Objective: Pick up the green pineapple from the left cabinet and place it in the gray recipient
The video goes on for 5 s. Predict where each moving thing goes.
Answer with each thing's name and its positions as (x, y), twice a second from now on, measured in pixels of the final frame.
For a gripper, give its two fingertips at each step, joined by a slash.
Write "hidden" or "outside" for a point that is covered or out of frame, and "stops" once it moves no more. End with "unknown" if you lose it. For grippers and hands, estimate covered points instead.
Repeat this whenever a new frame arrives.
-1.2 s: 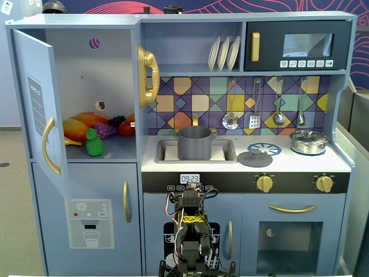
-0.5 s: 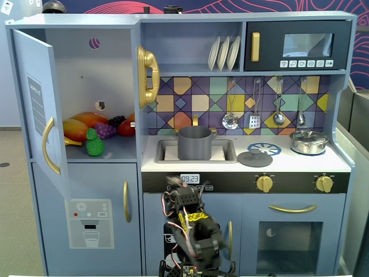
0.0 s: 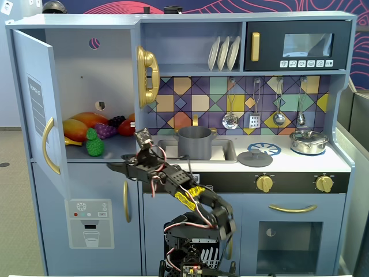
green toy pineapple: (94, 143) (94, 143) (94, 143) (94, 143) (94, 143) (93, 133) (147, 117) (188, 111) hidden hidden hidden
black robot gripper: (107, 165)/(122, 156) (93, 158)/(114, 149) (83, 151)/(107, 142) (83, 149)/(107, 141) (81, 147)/(99, 142) (82, 137)/(98, 132) (134, 120)/(151, 117) (179, 114)/(195, 113) (184, 116)/(199, 116) (185, 124)/(202, 124) (187, 161)/(198, 161)

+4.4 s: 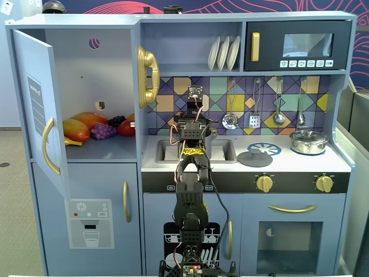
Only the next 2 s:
black robot gripper: (185, 116)/(202, 116) (186, 154)/(199, 154) (188, 192)/(195, 192) (187, 196)/(193, 196) (187, 192)/(192, 192)

